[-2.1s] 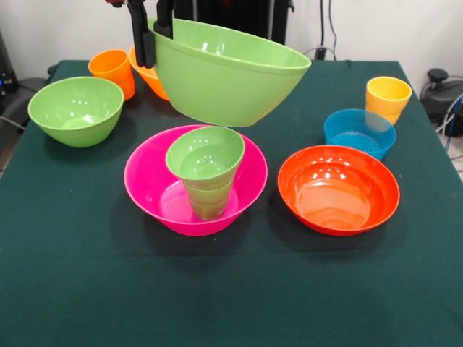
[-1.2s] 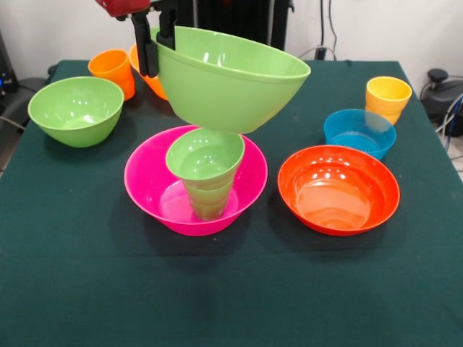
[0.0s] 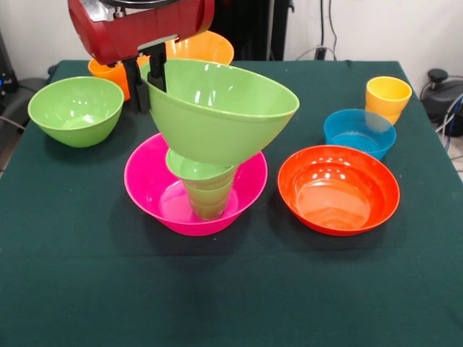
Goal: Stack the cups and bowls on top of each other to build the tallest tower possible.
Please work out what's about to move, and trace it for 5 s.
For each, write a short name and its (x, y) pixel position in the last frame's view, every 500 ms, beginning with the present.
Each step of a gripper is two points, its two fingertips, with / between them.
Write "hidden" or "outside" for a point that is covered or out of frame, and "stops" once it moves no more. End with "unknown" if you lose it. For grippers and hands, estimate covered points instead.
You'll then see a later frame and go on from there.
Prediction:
light green bowl: (218, 110) (216, 111) (214, 107) (205, 100) (198, 95) (203, 92) (204, 93) (193, 96) (191, 96) (191, 92) (185, 99)
gripper: (155, 107)/(155, 107) (152, 111)/(152, 111) (152, 104)/(152, 104) (138, 93)/(138, 93) (130, 88)/(130, 88) (140, 87)/(140, 87) (146, 89)/(146, 89) (134, 95)/(134, 95) (134, 94)/(134, 94) (134, 89)/(134, 89) (126, 97)/(126, 97)

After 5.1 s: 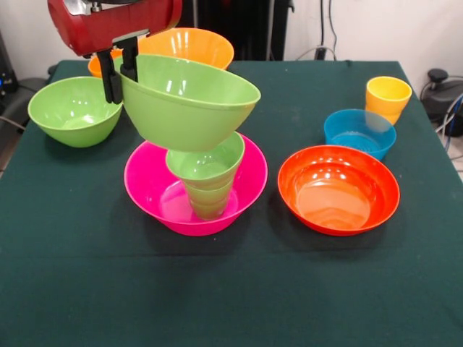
light green bowl: (184, 100) (198, 104) (210, 108) (213, 107) stops
gripper: (127, 98)/(127, 98) (141, 101)/(141, 101) (156, 107)/(156, 107) (160, 106)/(160, 106) stops

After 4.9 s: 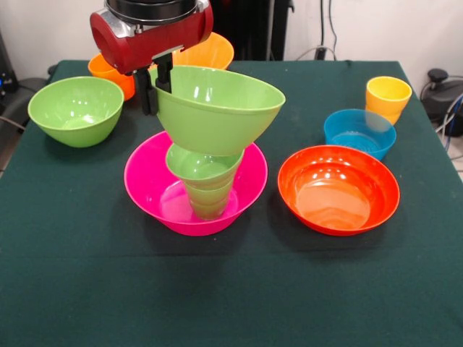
light green bowl: (215, 108) (215, 109) (214, 110) (213, 110) (210, 111) (205, 112) (205, 114) (205, 116) (205, 116) (206, 119) (206, 124)
gripper: (161, 109)/(161, 109) (163, 111)/(163, 111) (162, 111)/(162, 111) (160, 111)/(160, 111) (157, 111)/(157, 111) (152, 112)/(152, 112) (152, 116)/(152, 116) (153, 119)/(153, 119) (153, 119)/(153, 119) (154, 122)/(154, 122) (153, 126)/(153, 126)

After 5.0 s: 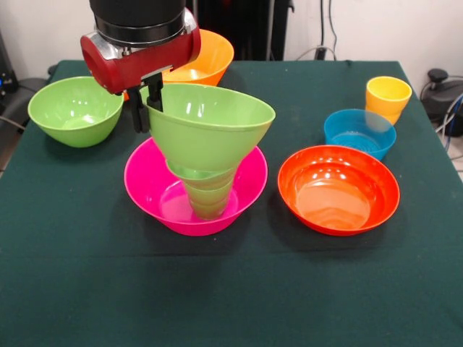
light green bowl: (206, 124) (207, 126) (211, 124) (213, 124) (212, 125) (207, 127) (200, 126) (192, 125) (184, 123) (178, 118) (180, 116)
gripper: (153, 126)/(153, 126) (154, 129)/(154, 129) (161, 126)/(161, 126) (163, 126)/(163, 126) (162, 127)/(162, 127) (159, 128)/(159, 128) (150, 128)/(150, 128) (142, 126)/(142, 126) (135, 125)/(135, 125) (126, 119)/(126, 119) (130, 117)/(130, 117)

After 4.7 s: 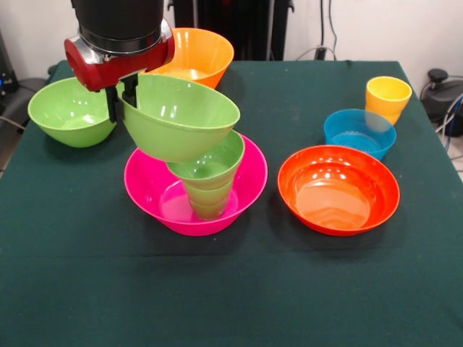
light green bowl: (176, 116) (182, 115) (184, 114) (187, 113) (198, 107) (202, 106) (202, 106) (205, 109) (214, 114) (221, 117) (221, 117)
gripper: (127, 117)/(127, 117) (133, 117)/(133, 117) (136, 117)/(136, 117) (138, 115)/(138, 115) (149, 111)/(149, 111) (157, 110)/(157, 110) (154, 110)/(154, 110) (158, 111)/(158, 111) (167, 120)/(167, 120) (174, 121)/(174, 121) (173, 122)/(173, 122)

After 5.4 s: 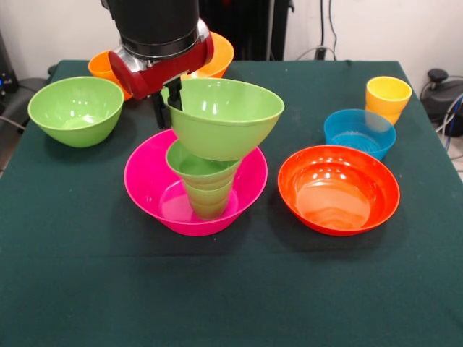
light green bowl: (222, 118) (220, 119) (215, 130) (215, 137) (215, 136) (217, 135) (219, 134) (218, 135) (209, 135) stops
gripper: (174, 122)/(174, 122) (173, 126)/(173, 126) (168, 140)/(168, 140) (169, 145)/(169, 145) (170, 145)/(170, 145) (170, 142)/(170, 142) (173, 141)/(173, 141) (170, 142)/(170, 142) (159, 143)/(159, 143) stops

